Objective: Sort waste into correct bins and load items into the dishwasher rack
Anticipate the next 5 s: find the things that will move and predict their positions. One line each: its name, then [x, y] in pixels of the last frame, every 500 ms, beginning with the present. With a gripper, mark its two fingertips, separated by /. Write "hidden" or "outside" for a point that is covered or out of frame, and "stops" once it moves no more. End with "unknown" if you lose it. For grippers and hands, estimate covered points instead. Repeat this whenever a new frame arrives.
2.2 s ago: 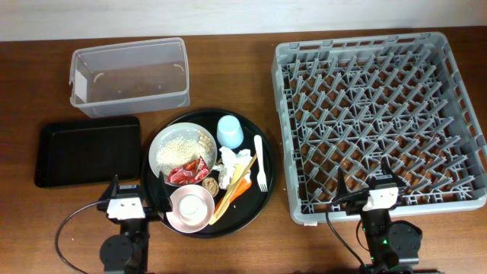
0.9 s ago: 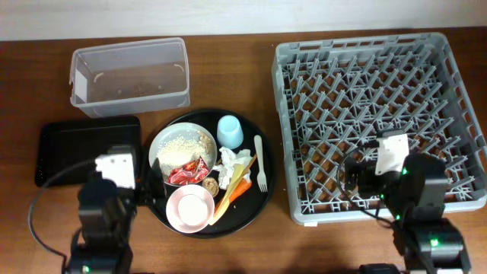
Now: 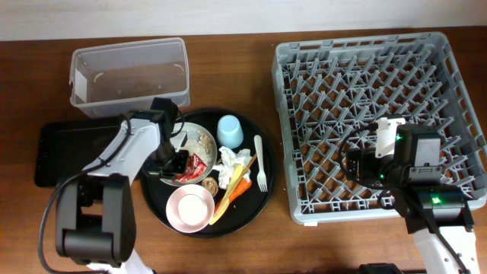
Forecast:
red wrapper: [189, 168] [157, 67] [164, 72] stops
large crumpled white napkin: [235, 161] [235, 161] [235, 161] [233, 155] [197, 132] [140, 100] [138, 96] stops
wooden chopsticks: [234, 188] [234, 188] [234, 188] [233, 183] [232, 178] [230, 177] [230, 177] [231, 177] [234, 176] [298, 163] [296, 163]
robot's left gripper: [175, 179]/[175, 179] [141, 75]/[141, 75] [205, 143]/[239, 147] [228, 161]/[228, 161] [156, 83]/[156, 83] [116, 95]/[153, 90] [130, 128]/[168, 122] stops
robot's right gripper: [348, 153]/[390, 149] [348, 154]/[389, 150] [348, 153]/[389, 149] [348, 153]/[389, 150] [348, 153]/[389, 150] [343, 154]/[383, 150] [216, 161]/[251, 159] [229, 160]/[244, 165] [240, 154]/[240, 155] [309, 143]/[309, 143] [273, 123]/[308, 112]

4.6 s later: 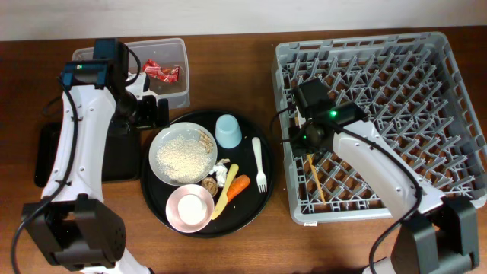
wooden chopsticks: [310, 160] [293, 164] stops
light blue cup: [228, 131] [228, 131] [295, 120] [361, 109] [415, 103] [416, 114] [416, 126] [417, 132] stops
white cup: [191, 208] [191, 208] [191, 208] [191, 208] [191, 208] [191, 208] [191, 208] [190, 208] [248, 173] [395, 121] [452, 165]
robot's left gripper: [130, 130]/[169, 125] [130, 131]/[169, 125] [97, 136]/[136, 124] [84, 141]/[122, 125] stops
robot's right gripper: [304, 143]/[305, 143] [249, 120]/[283, 102] [210, 134]/[239, 117] [224, 132]/[241, 122] [433, 91]/[458, 100] [411, 115]/[445, 132] [250, 169]/[281, 144] [181, 228]/[198, 193] [193, 208]/[206, 187] [416, 104]/[443, 114] [456, 156]/[476, 175]

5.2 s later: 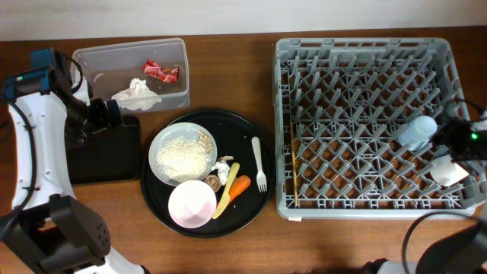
pink bowl: [192, 204] [192, 204] [246, 152] [300, 100] [385, 65] [451, 64] [418, 77] [410, 79] stops
robot's left gripper: [86, 143]/[123, 127] [95, 141]/[134, 127] [95, 141]/[134, 127] [95, 141]/[133, 127] [95, 141]/[134, 127] [95, 141]/[134, 127] [95, 140]/[133, 126] [95, 139]/[133, 125] [100, 139]/[138, 126] [207, 147]/[241, 155] [215, 164]/[234, 169]
robot's right gripper: [432, 139]/[455, 159] [230, 187]/[248, 172] [209, 200]/[213, 197] [211, 159]/[211, 159] [474, 47]/[475, 47] [456, 66]/[456, 66] [395, 83]/[418, 82] [307, 118]/[341, 119] [248, 171]/[276, 160] [356, 126]/[395, 133] [357, 127]/[394, 134]

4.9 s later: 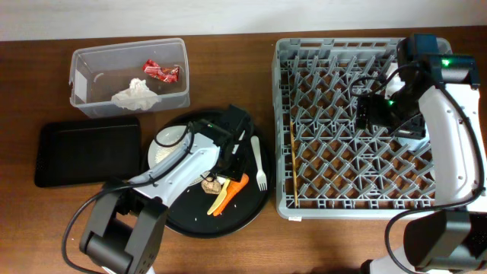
small crumpled white napkin: [221, 170] [221, 174] hidden hidden [143, 68] stops
grey plate: [182, 155] [182, 155] [182, 155] [182, 155] [182, 155] [182, 154] [176, 151] [145, 145] [122, 141] [120, 140] [153, 142]
rice with food scraps: [183, 158] [183, 158] [183, 158] [183, 158] [183, 158] [182, 157] [176, 154] [146, 149] [123, 152] [111, 160] [112, 157]
robot's left gripper: [214, 166]/[237, 173] [223, 169]/[225, 170] [164, 81]/[164, 81] [125, 74]/[161, 72] [207, 166]/[226, 173] [213, 160]/[220, 162] [209, 161]/[209, 161] [178, 146]/[178, 146] [155, 133]/[155, 133] [125, 120]/[125, 120] [103, 104]/[103, 104]

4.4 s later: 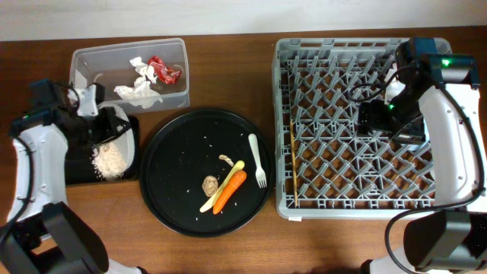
grey plate: [113, 140] [146, 142] [179, 144] [212, 145] [212, 145] [232, 137] [280, 117] [329, 97] [358, 85] stops
round brown food scrap: [210, 186] [210, 185] [211, 184] [211, 183] [211, 182] [209, 185] [205, 191] [200, 198] [198, 202] stops
robot's left gripper: [131, 126]/[131, 126] [103, 105]/[103, 105] [156, 119]/[156, 119] [227, 149]/[246, 155] [79, 149]/[119, 131] stops
robot's right gripper: [358, 134]/[394, 140] [358, 134]/[394, 140] [358, 134]/[394, 140] [358, 134]/[395, 139] [224, 149]/[252, 138] [240, 149]/[240, 149] [429, 48]/[429, 48] [412, 79]/[412, 79] [341, 92]/[356, 92] [325, 104]/[358, 105] [221, 188]/[249, 187]

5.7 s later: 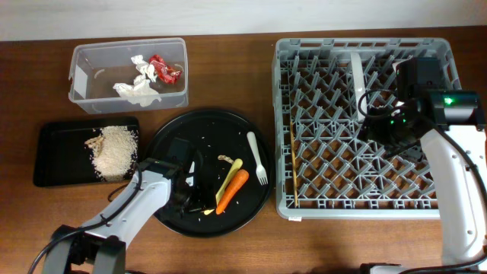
round brown food scrap: hidden [194, 204] [103, 155] [105, 161] stops
orange carrot: [232, 190] [232, 190] [232, 190] [232, 190] [233, 193] [136, 159] [83, 153] [64, 163] stops
yellow plastic knife: [224, 186] [224, 186] [224, 186] [224, 186] [222, 185] [222, 185] [222, 185] [222, 185] [222, 185] [221, 187] [217, 196]
white plastic fork: [257, 158] [257, 157] [257, 157] [257, 157] [257, 157] [257, 157] [257, 157] [257, 157] [257, 157] [258, 160] [259, 177]
robot's left gripper: [180, 214]/[214, 206] [189, 203]/[196, 201] [92, 155]/[103, 148] [204, 150]/[235, 159] [234, 187]/[240, 190] [142, 140]/[149, 140] [73, 152]/[80, 148] [107, 119]/[133, 112] [215, 141]/[227, 166] [218, 146]/[229, 166] [223, 158]/[224, 159]

